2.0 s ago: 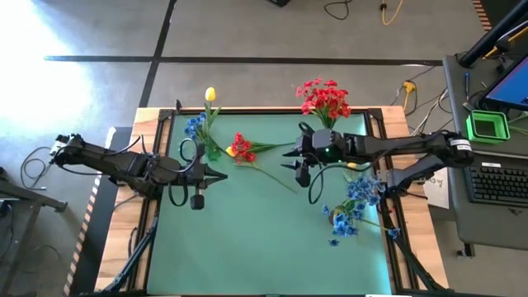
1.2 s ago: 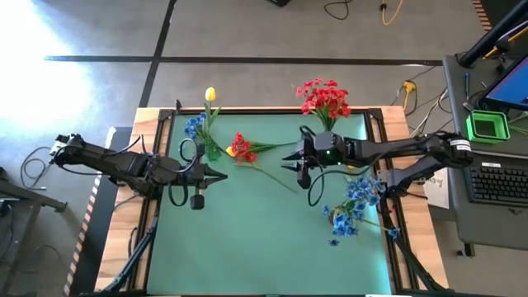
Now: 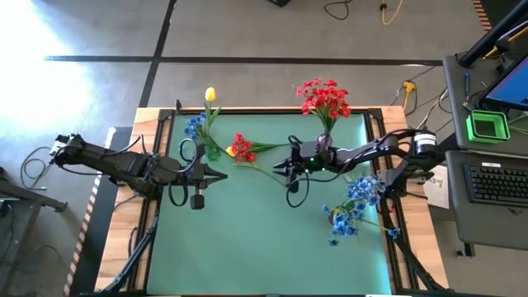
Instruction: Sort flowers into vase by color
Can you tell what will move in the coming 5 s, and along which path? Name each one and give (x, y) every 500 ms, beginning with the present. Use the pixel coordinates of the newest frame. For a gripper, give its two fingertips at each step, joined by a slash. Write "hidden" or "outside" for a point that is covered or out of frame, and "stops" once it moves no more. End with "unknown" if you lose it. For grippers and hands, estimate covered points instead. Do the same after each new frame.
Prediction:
yellow tulip with long stem: (256, 168) (256, 168) (256, 168) (256, 169) (254, 178) stops
red flower bunch: (255, 148) (255, 148) (255, 148) (255, 148) (250, 160) (248, 168) stops
small blue flower sprig: (203, 135) (203, 135) (203, 135) (203, 135) (215, 137) (223, 138) stops
robot's right gripper: (272, 170)/(273, 167) (273, 172)/(274, 169) (274, 179)/(275, 172) (278, 183)/(278, 178) (279, 183)/(279, 183) (276, 176)/(276, 176) (280, 173)/(280, 172) (282, 177)/(282, 174) (271, 180)/(271, 171) (264, 187)/(264, 178) (263, 182)/(263, 181)

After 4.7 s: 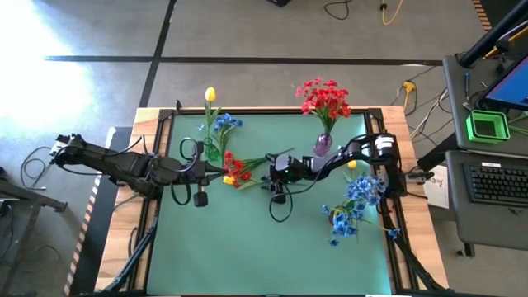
yellow tulip with long stem: (254, 183) (253, 176) (251, 170) (251, 164) (250, 159) (251, 161) (252, 167) (252, 166) (217, 144) (186, 124) (191, 121)
robot's left gripper: (228, 173)/(228, 173) (228, 173)/(228, 173) (225, 167)/(225, 167) (228, 169)/(228, 169) (237, 177)/(237, 178) (246, 163)/(248, 174) (266, 162)/(268, 175) (265, 165)/(265, 166) (242, 141)/(242, 141) (197, 114)/(197, 114) (207, 114)/(207, 114)
robot's right gripper: (262, 187)/(262, 179) (263, 181)/(263, 181) (259, 170)/(259, 170) (256, 162)/(256, 162) (257, 157)/(257, 157) (260, 165)/(260, 164) (258, 169)/(258, 168) (258, 168)/(258, 167) (256, 163)/(258, 152) stops

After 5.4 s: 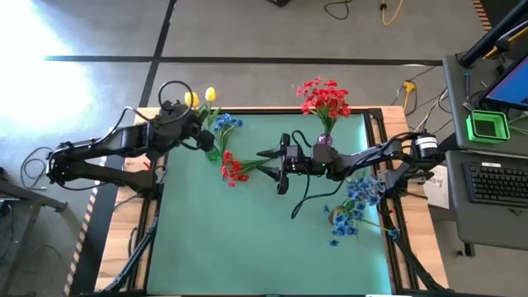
yellow tulip with long stem: (196, 121) (197, 121) (198, 121) (199, 123) (202, 127) (204, 131) (208, 136) (211, 140) (210, 142) stops
yellow tulip with leaves: (210, 116) (205, 119) (199, 121) (194, 123) (190, 126) (186, 128) stops
robot's left gripper: (206, 112)/(206, 112) (205, 112)/(205, 112) (204, 115)/(204, 115) (202, 113)/(202, 113) (199, 111)/(205, 115) (195, 105)/(207, 114) (195, 109)/(206, 120) (200, 134)/(209, 147) (194, 147)/(201, 161) (183, 150)/(190, 162) (188, 151)/(195, 164)
robot's right gripper: (256, 166)/(257, 155) (256, 166)/(257, 155) (256, 166)/(257, 155) (256, 166)/(257, 155) (256, 167)/(257, 155) (256, 169)/(257, 157) (255, 168)/(256, 156) (254, 167)/(256, 156) (249, 172)/(250, 162) (249, 175)/(250, 164) (252, 173)/(253, 158)

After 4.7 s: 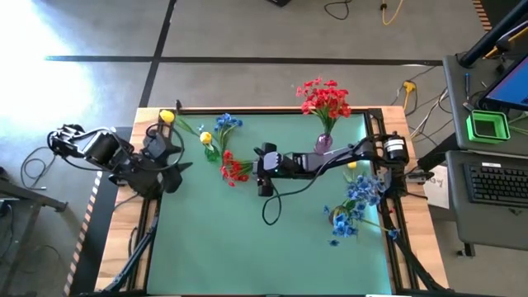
red flower bunch: (248, 167) (248, 167) (248, 167) (248, 167) (245, 166) (245, 166) (250, 159) (273, 134) (301, 119) (333, 104) (347, 99)
robot's left gripper: (185, 150)/(192, 163) (191, 153)/(199, 166) (198, 156)/(205, 169) (200, 154)/(207, 168) (202, 154)/(209, 168) (205, 155)/(213, 169) (207, 155)/(215, 168) (232, 165)/(237, 181) (246, 171)/(249, 187) (243, 169)/(247, 186) (243, 165)/(247, 181)
robot's right gripper: (250, 175)/(251, 162) (255, 172)/(256, 156) (255, 169)/(256, 154) (252, 170)/(254, 155) (252, 171)/(253, 160) (254, 171)/(254, 170) (257, 161)/(257, 160) (276, 141)/(276, 141) (297, 128)/(298, 127) (324, 115)/(324, 114) (339, 107)/(340, 106)

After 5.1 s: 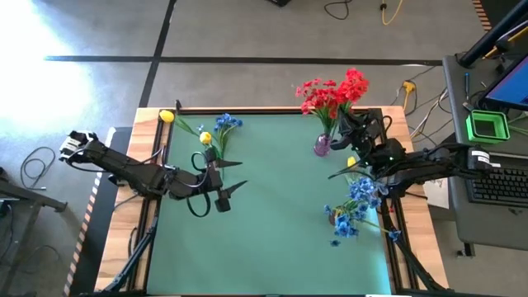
red flower bunch: (349, 98) (361, 93) (330, 96) (329, 97) (328, 99) (326, 100) (324, 100) (328, 103) (328, 103) (332, 104) (348, 104)
robot's left gripper: (243, 164)/(247, 180) (240, 154)/(245, 169) (265, 146)/(267, 163) (303, 132)/(303, 148) (321, 132)/(320, 144) (320, 135)/(320, 136) (317, 139)/(317, 139) (317, 140)/(317, 140) (316, 140)/(316, 140) (314, 138)/(314, 144) (305, 139)/(305, 151)
robot's right gripper: (339, 107)/(340, 107) (345, 102)/(345, 101) (320, 109)/(320, 108) (318, 114)/(318, 113) (319, 114)/(319, 113) (318, 114)/(318, 113) (315, 118)/(315, 112) (317, 124)/(318, 116) (315, 124)/(315, 121) (316, 124)/(316, 123) (333, 124)/(333, 123)

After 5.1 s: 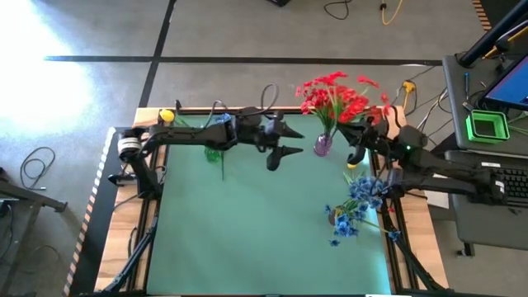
red flower bunch: (352, 104) (356, 107) (358, 105) (362, 104) (369, 105) (372, 106) (365, 107) (358, 108) stops
robot's left gripper: (302, 139)/(302, 151) (291, 152)/(288, 166) (284, 160)/(281, 174) (273, 165)/(268, 180) (252, 161)/(251, 177) (241, 159)/(240, 175) (227, 162)/(225, 178) (229, 183)/(225, 197) (230, 186)/(227, 200) stops
robot's right gripper: (336, 123)/(337, 123) (339, 123)/(339, 122) (341, 119)/(341, 118) (343, 120)/(344, 120) (349, 121)/(349, 121) (345, 117)/(345, 117) (335, 120)/(335, 120) stops

